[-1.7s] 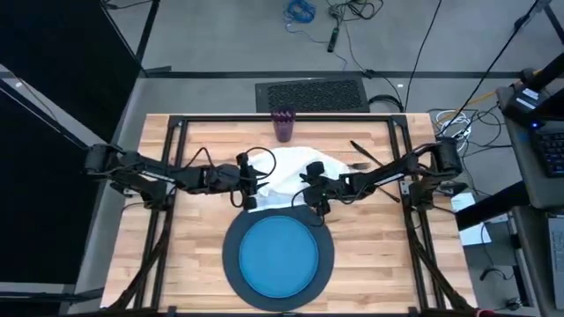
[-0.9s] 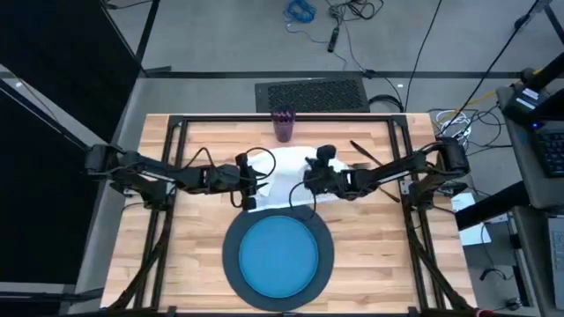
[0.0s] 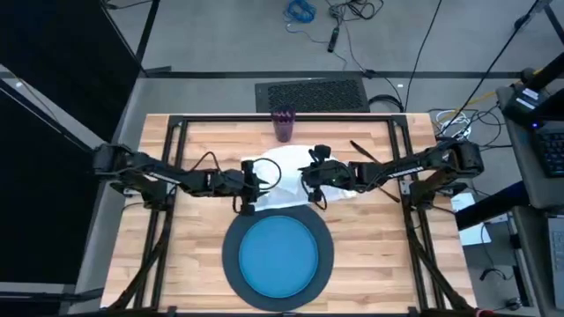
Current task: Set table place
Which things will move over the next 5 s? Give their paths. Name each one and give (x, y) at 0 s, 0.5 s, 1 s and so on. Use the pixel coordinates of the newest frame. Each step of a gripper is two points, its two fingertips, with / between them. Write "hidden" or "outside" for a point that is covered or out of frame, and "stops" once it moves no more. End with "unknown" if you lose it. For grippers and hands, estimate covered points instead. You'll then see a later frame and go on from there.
left gripper: (269, 182)/(270, 191) (272, 177)/(274, 187) (274, 177)/(276, 187) (275, 179)/(277, 187) (268, 165)/(271, 173) (265, 163)/(266, 169) (267, 165)/(268, 170) (270, 168)/(270, 171) (276, 160)/(276, 163) (285, 150)/(285, 152) (290, 144)/(290, 146)
right gripper: (298, 168)/(300, 171) (296, 167)/(298, 170) (295, 165)/(297, 167) (295, 164)/(297, 166) (294, 165)/(296, 167) (294, 166)/(296, 168) (293, 170)/(294, 179) (292, 175)/(292, 191) (285, 177)/(284, 193) (284, 173)/(280, 187) (287, 168)/(281, 181)

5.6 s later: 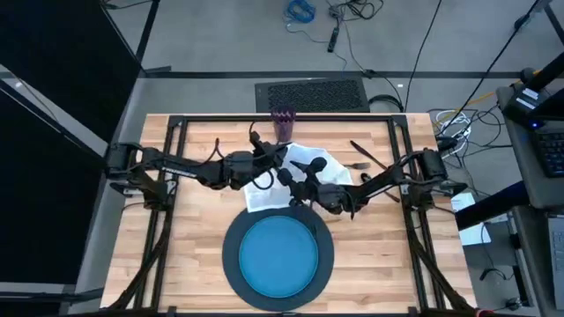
left gripper: (291, 142)/(291, 144) (292, 145)/(291, 148) (288, 145)/(288, 147) (286, 144)/(286, 147) (287, 145)/(287, 148) (289, 145)/(288, 149) (295, 163)/(297, 169) (288, 175)/(290, 183) (281, 186)/(282, 198) (277, 191)/(279, 202) (276, 190)/(277, 201)
right gripper: (290, 161)/(281, 175) (291, 162)/(281, 176) (288, 168)/(281, 178) (287, 168)/(282, 178) (289, 164)/(287, 172) (293, 158)/(294, 165) (319, 144)/(318, 151) (323, 143)/(322, 149) (326, 142)/(325, 147) stops

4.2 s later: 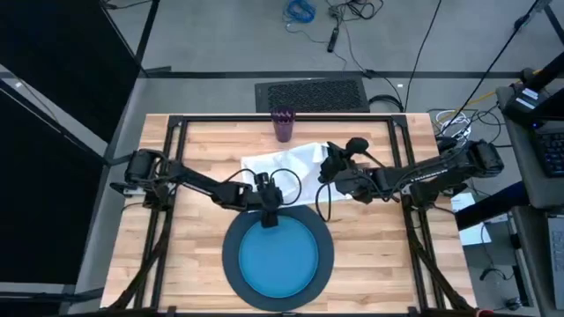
white cloth napkin: (296, 177) (296, 177) (296, 177) (296, 177) (296, 177) (296, 176) (296, 173) (293, 171) (286, 169) (287, 179) (287, 189)
left gripper: (279, 191)/(279, 203) (277, 190)/(278, 202) (275, 189)/(277, 200) (274, 188)/(276, 195) (273, 187)/(274, 190) (259, 178)/(260, 180) (248, 162)/(248, 165) (239, 154)/(240, 157) (225, 146)/(225, 150) (210, 151)/(209, 154) (195, 156)/(194, 159)
right gripper: (328, 142)/(327, 146) (327, 142)/(326, 146) (326, 143)/(326, 146) (325, 143)/(325, 147) (327, 142)/(327, 146) (330, 140)/(330, 144) (333, 129)/(332, 133) (325, 128)/(325, 131) (318, 120)/(318, 123) (340, 124)/(339, 127) (361, 128)/(360, 131)

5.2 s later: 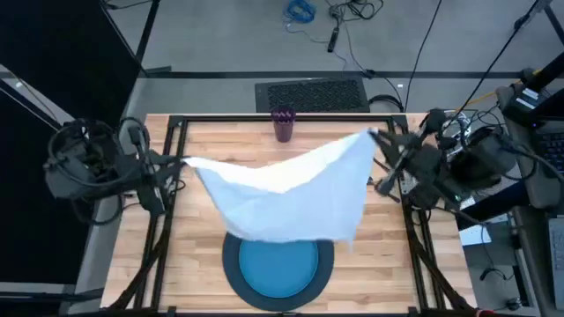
white cloth napkin: (287, 193) (284, 182) (281, 172) (281, 172) (283, 179) (282, 182) stops
left gripper: (189, 158)/(188, 161) (196, 153)/(196, 156) (204, 148)/(204, 152) (215, 155)/(215, 158) (225, 169)/(225, 172) (227, 182)/(227, 184) (229, 191)/(229, 194) (231, 198)/(231, 201) (233, 205)/(233, 208) (234, 203)/(234, 206) (232, 200)/(233, 208)
right gripper: (370, 129)/(368, 132) (354, 122)/(353, 124) (339, 114)/(338, 117) (330, 121)/(330, 124) (329, 137)/(329, 140) (334, 148)/(334, 151) (338, 158)/(338, 160) (341, 166)/(341, 169) (345, 175)/(345, 178) stops

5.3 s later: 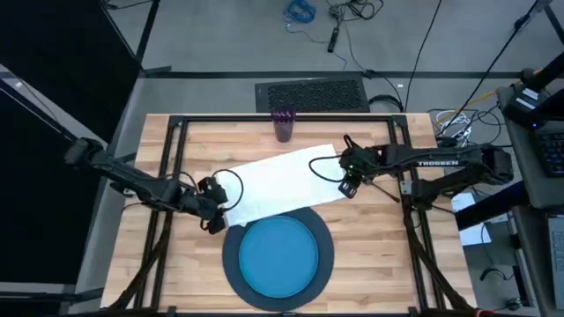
left gripper: (228, 195)/(231, 209) (227, 191)/(234, 204) (244, 178)/(248, 187) (247, 172)/(251, 180) (249, 167)/(254, 176) (266, 169)/(270, 178) (287, 119)/(286, 127) (311, 125)/(312, 133) (318, 128)/(319, 137) (315, 132)/(316, 140) (314, 133)/(315, 142)
right gripper: (345, 175)/(345, 181) (340, 173)/(343, 182) (322, 168)/(318, 176) (324, 167)/(321, 173) (326, 165)/(323, 170) (330, 165)/(328, 170) (337, 189)/(338, 198) (342, 194)/(343, 204) (342, 192)/(343, 204) (339, 189)/(340, 200) (339, 188)/(340, 197)

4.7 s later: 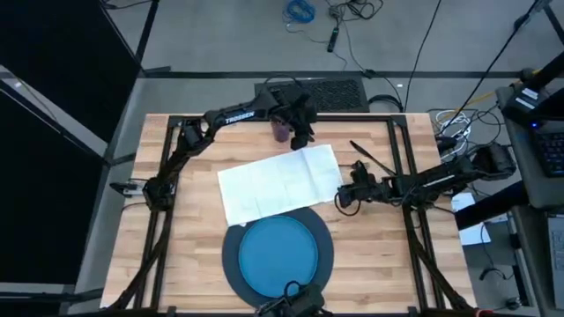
left gripper: (314, 133)/(315, 142) (314, 134)/(315, 142) (313, 135)/(314, 143) (312, 137)/(313, 143) (311, 141)/(311, 145) (308, 149)/(306, 154) (312, 155)/(309, 161) (314, 158)/(310, 165) (310, 164)/(307, 171) (306, 168)/(303, 175) (304, 174)/(301, 182)
right gripper: (338, 188)/(339, 198) (340, 188)/(341, 196) (339, 191)/(340, 195) (340, 193)/(341, 195) (331, 184)/(332, 186) (324, 182)/(325, 185) (319, 181)/(320, 184) (317, 183)/(318, 186) (317, 183)/(317, 187) (322, 178)/(319, 186) (327, 167)/(327, 176)

